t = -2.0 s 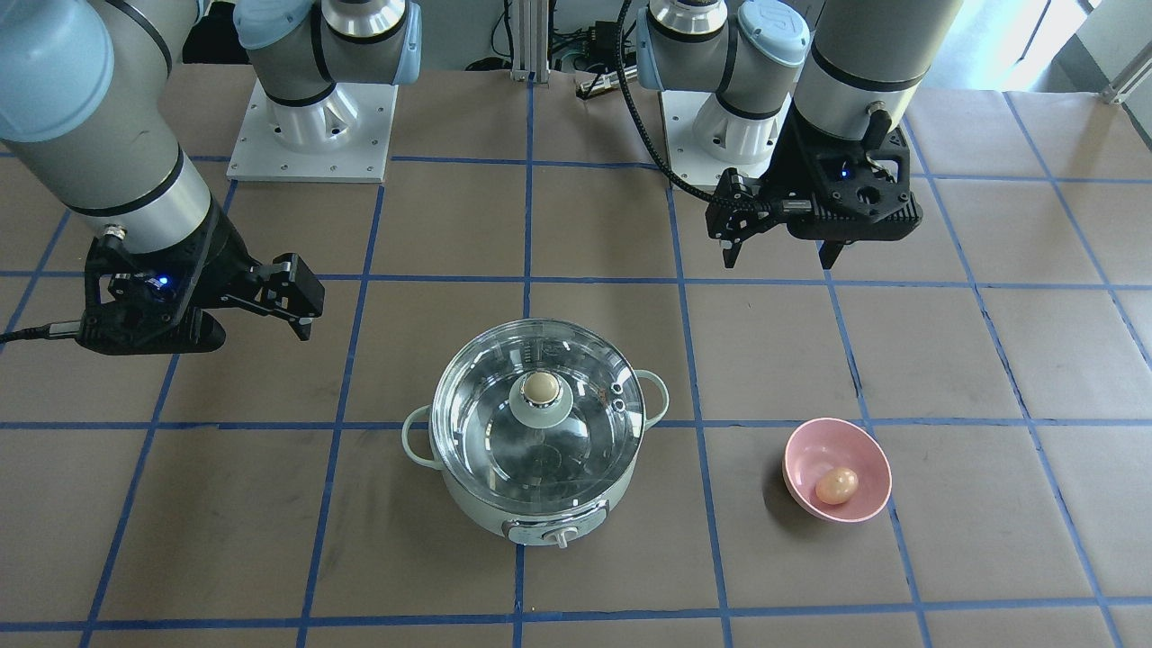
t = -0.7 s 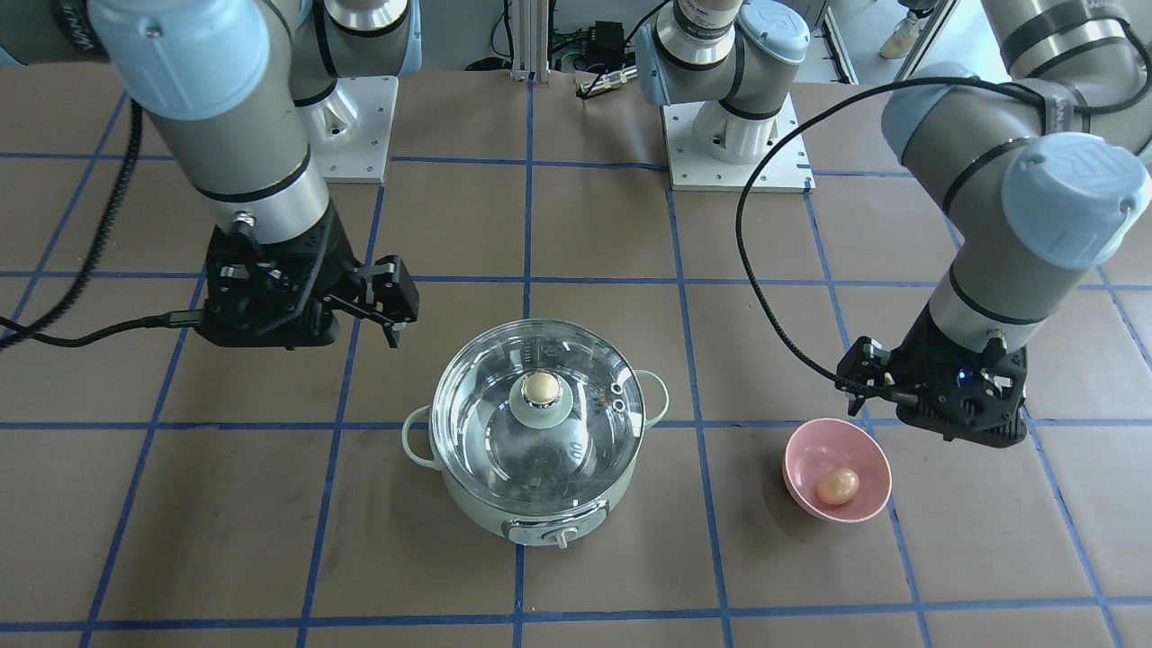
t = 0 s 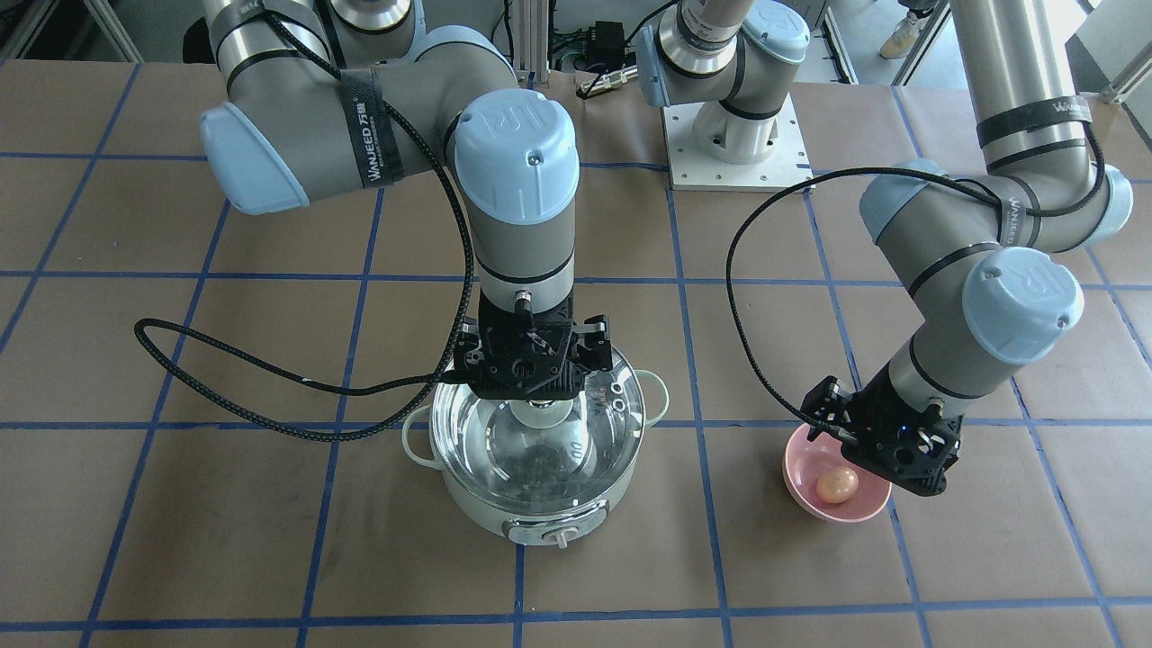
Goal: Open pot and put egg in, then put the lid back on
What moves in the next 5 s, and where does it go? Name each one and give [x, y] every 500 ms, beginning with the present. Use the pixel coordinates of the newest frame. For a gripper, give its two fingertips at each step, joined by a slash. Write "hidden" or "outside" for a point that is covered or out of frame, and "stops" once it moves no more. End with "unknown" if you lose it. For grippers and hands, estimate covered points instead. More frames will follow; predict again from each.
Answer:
glass pot lid: [538, 412] [538, 412] [538, 412] [460, 417] [358, 422] [276, 427] [246, 430] [217, 433] [196, 436] stops
brown egg: [835, 486] [835, 486] [835, 486] hidden hidden hidden hidden hidden hidden [830, 472] [751, 444]
robot's left gripper: [887, 471]/[815, 437] [882, 486]/[815, 452] [878, 485]/[813, 451] [863, 478]/[803, 446] [856, 484]/[803, 455] [854, 486]/[801, 458] [852, 485]/[799, 457] [844, 482]/[795, 454] [838, 481]/[807, 464] [851, 483]/[817, 469] [881, 438]/[840, 430]
robot's right gripper: [577, 387]/[496, 387] [582, 398]/[504, 397] [566, 397]/[520, 397] [553, 390]/[509, 392] [412, 384]/[361, 389] [297, 395]/[243, 403] [286, 397]/[232, 406] [236, 403]/[180, 412] [214, 404]/[158, 413] stops

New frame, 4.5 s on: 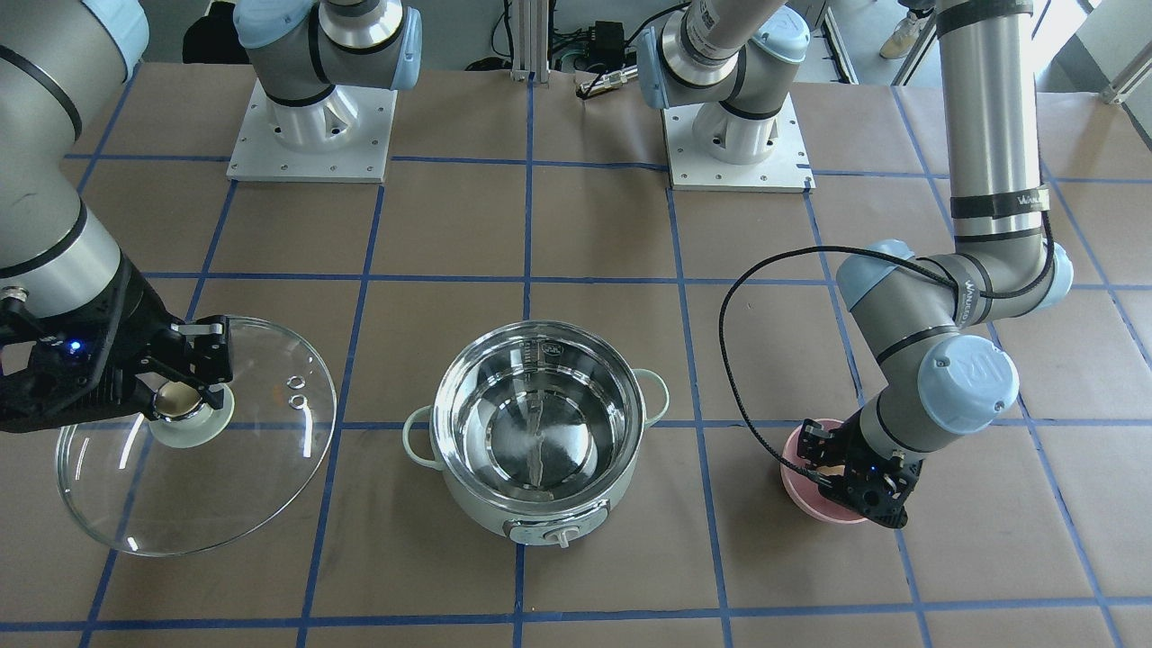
glass pot lid: [196, 436] [199, 434] [201, 432] [203, 430] [204, 429] [205, 429] [206, 427] [207, 427] [210, 426] [227, 424] [245, 422]
brown egg: [835, 473] [755, 446] [676, 418] [597, 391] [578, 414] [559, 438] [547, 448] [540, 452] [540, 452] stops
robot's left gripper: [849, 483]/[815, 469] [883, 441]/[843, 433] [753, 404]/[710, 401] [620, 391]/[578, 392] [575, 433]/[536, 437] [567, 446]/[530, 450] [562, 451]/[527, 455] [556, 450]/[519, 454] [566, 446]/[507, 451] [585, 423]/[509, 426] [672, 387]/[586, 389]
robot's right gripper: [216, 404]/[160, 413] [216, 404]/[160, 413] [220, 400]/[165, 410] [222, 399]/[167, 408] [222, 399]/[167, 408] [223, 398]/[168, 407] [224, 396]/[169, 406] [225, 396]/[170, 405] [226, 396]/[172, 405] [230, 396]/[176, 405] [240, 393]/[187, 402]

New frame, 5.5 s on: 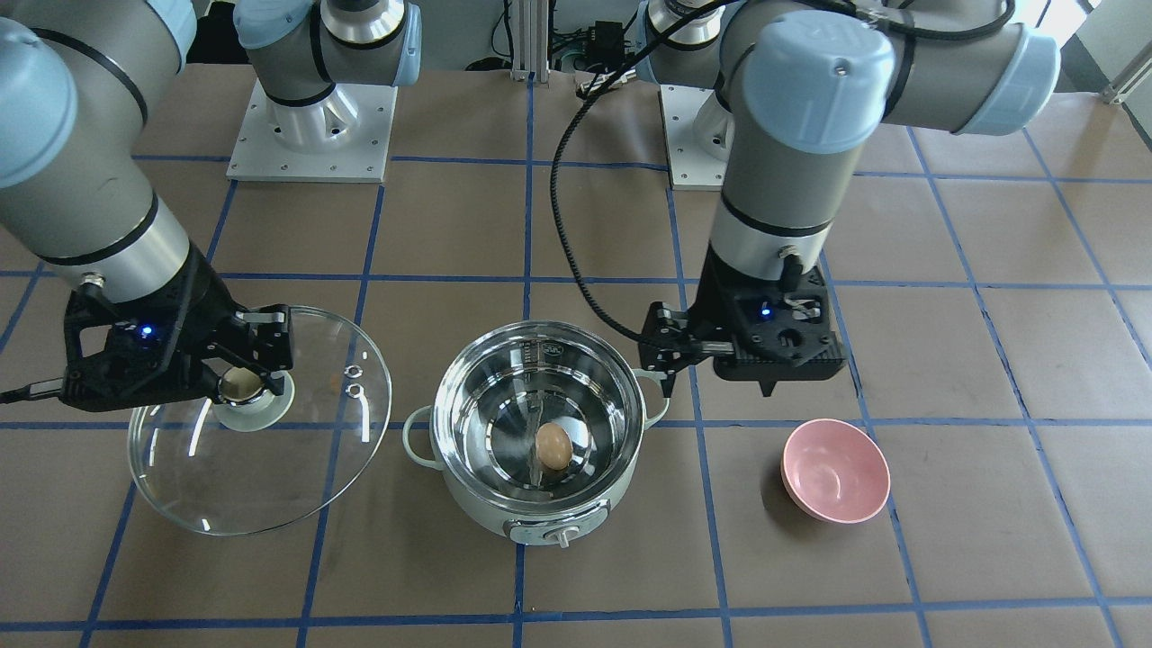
glass pot lid: [261, 419] [436, 415] [512, 415] [544, 416] stops
robot's left gripper: [827, 368]/[735, 369] [859, 254]/[767, 254] [837, 228]/[745, 227] [820, 239]/[730, 235] stops
robot's right gripper: [326, 385]/[274, 391] [479, 381]/[432, 384] [553, 386]/[509, 386] [574, 390]/[532, 390] [571, 393]/[529, 393] [567, 396]/[524, 396] [564, 396]/[522, 397] [563, 396]/[521, 397] [564, 396]/[522, 397] [560, 397]/[518, 398] [571, 391]/[491, 392]

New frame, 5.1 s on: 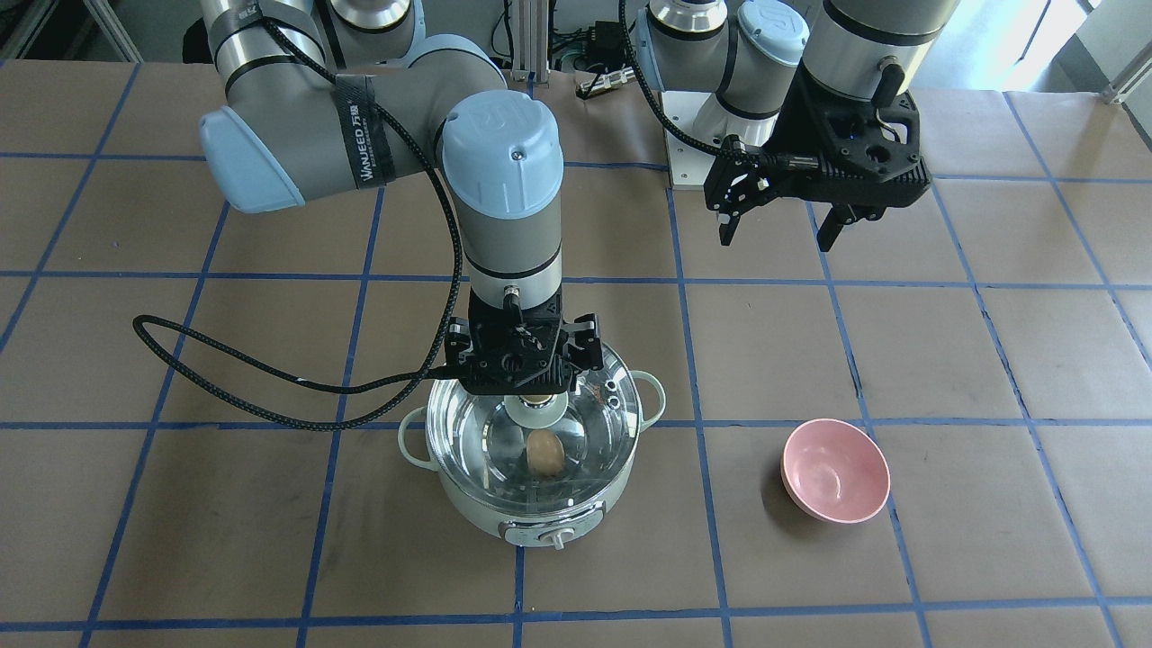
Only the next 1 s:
robot's right gripper: [569, 388]/[488, 389] [445, 363]/[354, 362] [296, 327]/[194, 324]

